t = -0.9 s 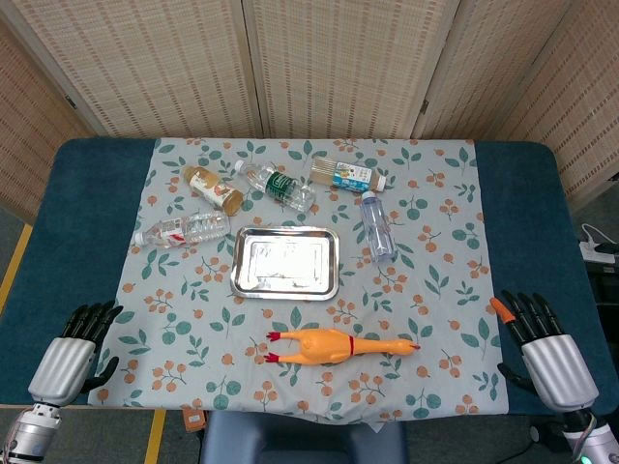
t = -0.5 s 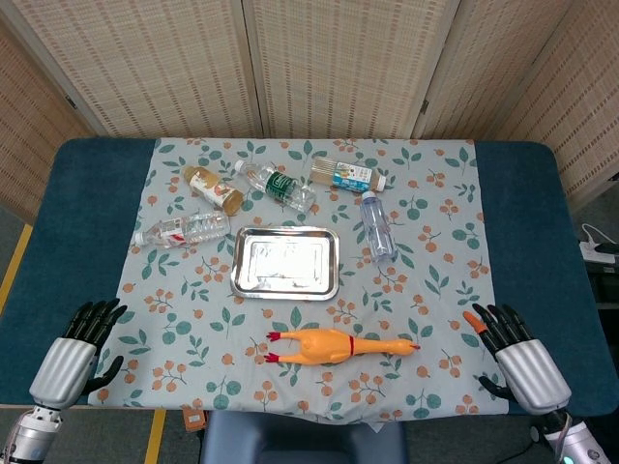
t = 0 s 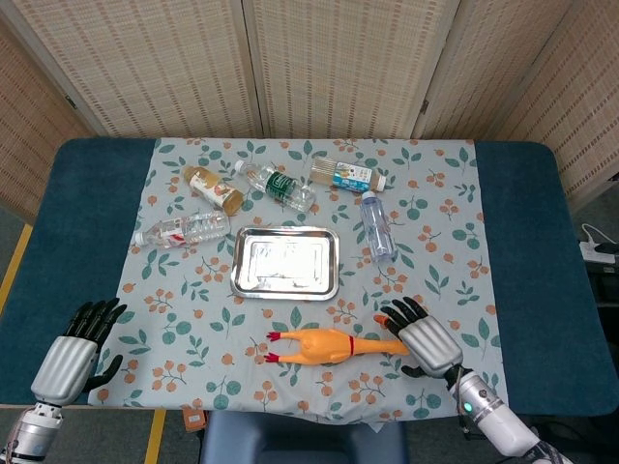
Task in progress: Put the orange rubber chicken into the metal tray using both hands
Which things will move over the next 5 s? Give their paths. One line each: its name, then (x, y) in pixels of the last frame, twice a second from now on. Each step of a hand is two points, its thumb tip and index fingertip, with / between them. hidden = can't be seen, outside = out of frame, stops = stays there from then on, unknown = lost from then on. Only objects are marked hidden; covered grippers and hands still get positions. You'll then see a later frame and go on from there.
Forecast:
orange rubber chicken: (337, 346) (337, 346) (332, 345) (313, 336) (288, 327) (276, 317) (275, 312) (273, 310) (269, 309) (264, 311) (261, 315)
left hand: (120, 357)/(126, 306) (116, 356)/(122, 305) (115, 357)/(121, 306) (132, 359)/(138, 308) (176, 372)/(190, 316) (213, 366)/(230, 305) (215, 344)/(227, 285) (218, 330)/(228, 273) (217, 323)/(228, 266) (226, 331)/(240, 278) (235, 334)/(249, 296)
right hand: (402, 368)/(376, 317) (376, 361)/(359, 324) (359, 356)/(349, 327) (340, 347)/(333, 318) (316, 338)/(311, 309) (301, 335)/(298, 309) (301, 329)/(298, 304) (297, 328)/(295, 303) (294, 326)/(293, 301) (290, 323)/(289, 299) (289, 324)/(287, 302)

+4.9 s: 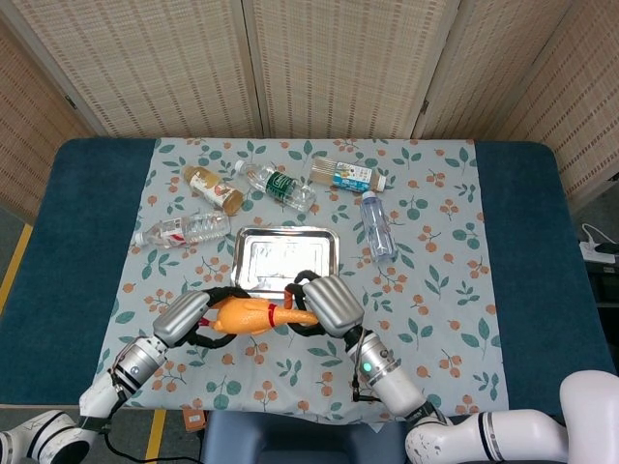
orange rubber chicken: (261, 315) (261, 315) (261, 319) (261, 320) (261, 318) (263, 318) (266, 318) (274, 301) (284, 278) (281, 270) (291, 263)
left hand: (235, 334)/(250, 296) (233, 331)/(245, 295) (233, 338)/(246, 293) (235, 342)/(248, 297) (234, 336)/(246, 302) (235, 335)/(246, 301) (239, 343)/(250, 290) (222, 331)/(233, 272) (185, 291)/(184, 231) (178, 286)/(176, 227) (180, 294)/(180, 236)
right hand: (289, 324)/(287, 302) (289, 325)/(287, 303) (289, 326)/(286, 304) (289, 326)/(287, 304) (289, 325)/(288, 304) (291, 325)/(289, 304) (293, 321)/(292, 300) (302, 307)/(304, 285) (311, 290)/(314, 268) (305, 284)/(308, 262) (308, 279)/(311, 245)

